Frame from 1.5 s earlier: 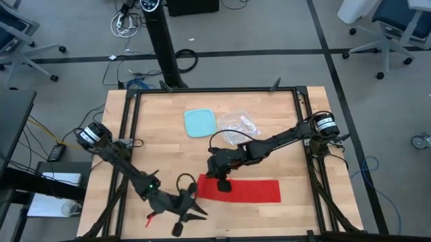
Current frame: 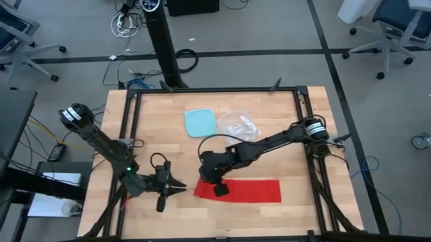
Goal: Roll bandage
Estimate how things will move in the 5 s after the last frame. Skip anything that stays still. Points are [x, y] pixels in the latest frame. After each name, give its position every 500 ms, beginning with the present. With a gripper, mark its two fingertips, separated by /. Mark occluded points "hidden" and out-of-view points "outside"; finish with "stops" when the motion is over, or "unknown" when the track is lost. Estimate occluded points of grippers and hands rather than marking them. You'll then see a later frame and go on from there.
robot's left gripper: [186, 187]/[185, 190] [185, 186]/[185, 190] [185, 186]/[185, 189] [185, 186]/[185, 189] [186, 187]/[186, 190] [191, 193]/[191, 197] [198, 190]/[198, 194] [203, 187]/[203, 190] [203, 186]/[203, 189] [209, 186]/[209, 190] [218, 186]/[217, 189]
robot's right gripper: [203, 183]/[202, 181] [202, 188]/[201, 185] [200, 185]/[200, 182] [208, 183]/[207, 181] [218, 182]/[217, 180] [223, 186]/[222, 184] [226, 190]/[226, 187] [226, 190]/[225, 187] [227, 188]/[226, 186] [227, 186]/[227, 184] [225, 194]/[225, 192]

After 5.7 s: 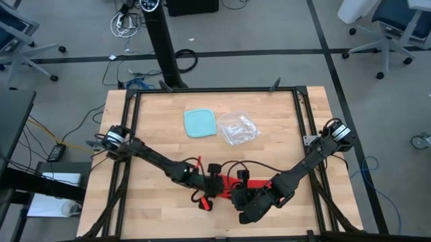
robot's left gripper: [223, 189]/[223, 193] [211, 189]/[210, 192] [209, 186]/[208, 190] [212, 184]/[211, 187] [218, 185]/[217, 188] [225, 186]/[223, 189] [231, 187]/[230, 191] [221, 183]/[220, 187] [224, 186]/[223, 189] [234, 192]/[233, 195] [231, 187]/[230, 190]
robot's right gripper: [228, 196]/[228, 194] [234, 194]/[234, 191] [235, 196]/[236, 193] [234, 197]/[234, 195] [233, 196]/[234, 194] [233, 197]/[233, 194] [233, 196]/[233, 194] [235, 197]/[235, 194] stops

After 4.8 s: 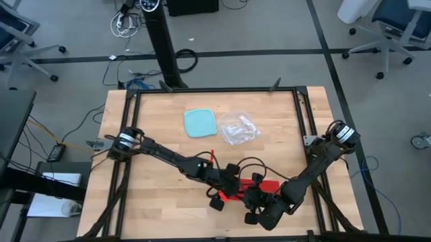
robot's left gripper: [238, 191]/[237, 195] [223, 183]/[221, 186] [229, 186]/[228, 189] [236, 187]/[235, 190] [225, 186]/[223, 189] [228, 189]/[227, 192] [239, 192]/[238, 196] [248, 189]/[247, 192] [234, 183]/[233, 186] [238, 186]/[237, 189] [248, 191]/[247, 194]
robot's right gripper: [236, 196]/[236, 193] [238, 195]/[238, 194] [245, 199]/[245, 197] [251, 196]/[251, 194] [255, 191]/[255, 189] stops

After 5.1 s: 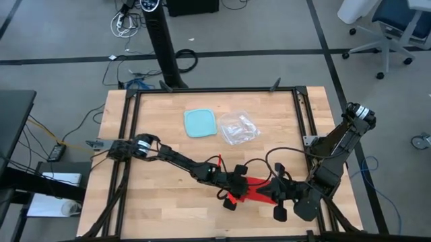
red bandage: [257, 191] [259, 190] [259, 189] [257, 188] [257, 189] [257, 189] [251, 187] [242, 185] stops
robot's left gripper: [249, 191]/[248, 194] [260, 190]/[259, 193] [241, 191]/[240, 194] [232, 209]/[231, 212] [235, 216]/[235, 220] [230, 202]/[231, 205] [221, 194]/[222, 197] [213, 205]/[214, 209] [216, 202]/[217, 206] [230, 192]/[230, 196] [237, 186]/[237, 189]
robot's right gripper: [257, 192]/[257, 191] [256, 190]/[256, 188] [259, 196]/[259, 195] [261, 196]/[261, 195] [258, 191]/[258, 191] [250, 186]/[250, 185] [241, 183]/[241, 183] [233, 182]/[233, 182] [242, 182]/[242, 182] [252, 179]/[252, 179] [253, 180]/[253, 180]

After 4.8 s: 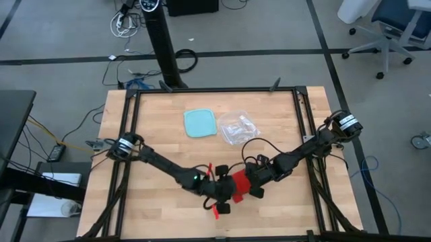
red bandage: [242, 184] [242, 184] [242, 184] [244, 184] [252, 179] [261, 175] [268, 170] [269, 169] [270, 167] [267, 170] [256, 183]
robot's left gripper: [237, 187]/[237, 191] [235, 188]/[235, 192] [234, 190]/[234, 193] [234, 190]/[234, 193] [233, 192]/[234, 195] [234, 192]/[234, 195] [233, 192]/[233, 196] [233, 192]/[233, 195] [233, 193]/[233, 196] stops
robot's right gripper: [253, 180]/[253, 180] [253, 180]/[253, 179] [256, 179]/[256, 179] [261, 178]/[261, 177] [265, 171]/[265, 171] [272, 166]/[272, 165] [280, 161]/[280, 161] [272, 163]/[272, 163] [275, 158]/[275, 158] [260, 175]/[260, 175] [259, 180]/[259, 180]

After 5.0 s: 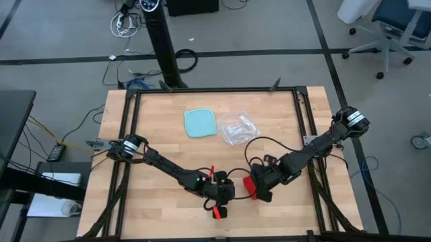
red bandage: [256, 183] [257, 182] [255, 186] [243, 186] [240, 184] [240, 184] [241, 185] [241, 185] stops
robot's left gripper: [232, 195]/[232, 199] [236, 195]/[236, 198] [236, 195]/[236, 199] [227, 212]/[227, 216] [230, 237]/[229, 241] [227, 202]/[228, 205] [229, 196]/[229, 200] stops
robot's right gripper: [259, 180]/[259, 180] [264, 187]/[264, 187] [253, 195]/[253, 194] [238, 190]/[238, 189] [240, 187]/[240, 187] [247, 190]/[248, 188] [249, 191]/[250, 189] [257, 194]/[257, 193] [260, 194]/[262, 188] [256, 198]/[257, 190] [260, 199]/[259, 191]

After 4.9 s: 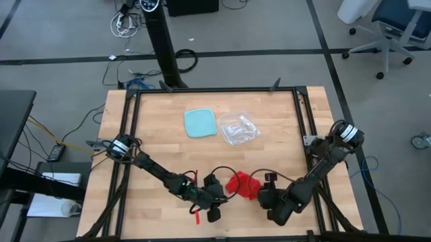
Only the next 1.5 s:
red bandage: [244, 186] [248, 186] [253, 186] [256, 186]
robot's right gripper: [260, 198]/[260, 190] [256, 194]/[255, 187] [263, 190]/[263, 189] [277, 185]/[277, 185]

